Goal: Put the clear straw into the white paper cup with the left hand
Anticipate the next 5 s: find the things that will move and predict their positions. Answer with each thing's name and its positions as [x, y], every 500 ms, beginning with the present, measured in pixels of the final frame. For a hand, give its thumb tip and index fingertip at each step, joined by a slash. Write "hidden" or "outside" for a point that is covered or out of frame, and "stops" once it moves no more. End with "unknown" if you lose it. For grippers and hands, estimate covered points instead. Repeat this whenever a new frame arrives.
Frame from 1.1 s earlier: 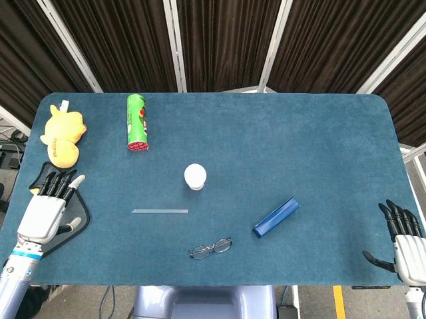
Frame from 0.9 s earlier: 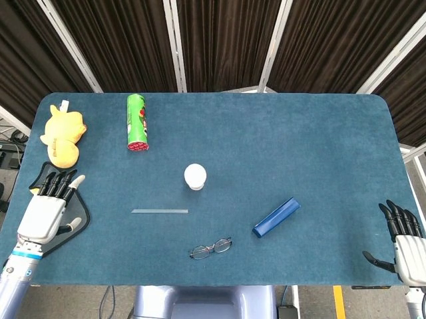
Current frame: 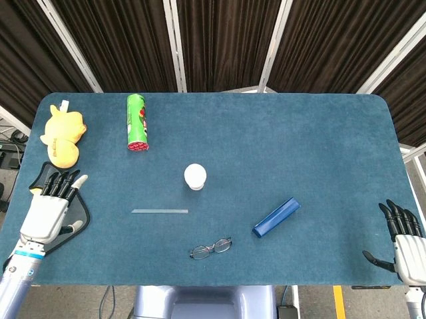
clear straw: [160, 211] [160, 211] [160, 211] [160, 211] [160, 211] [160, 211] [160, 211] [160, 211] [161, 209] [167, 198] [182, 182]
left robot hand: [81, 222]/[87, 176] [94, 225]/[103, 183] [127, 217]/[129, 200] [143, 214]/[144, 204] [150, 213]/[152, 206] [154, 214]/[157, 206] [157, 214]/[160, 206] [160, 214]/[162, 208] [162, 212]/[164, 206] [169, 201]/[170, 195] [186, 184]/[187, 178]

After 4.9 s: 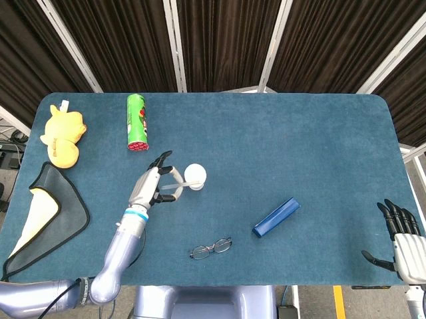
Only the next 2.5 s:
clear straw: [176, 185] [198, 172] [203, 169] [200, 166] stops
left robot hand: [181, 188]/[182, 182] [199, 174]/[200, 168] [204, 171]/[205, 165] [198, 173]/[199, 163] [187, 180]/[188, 163] [164, 188]/[166, 165]

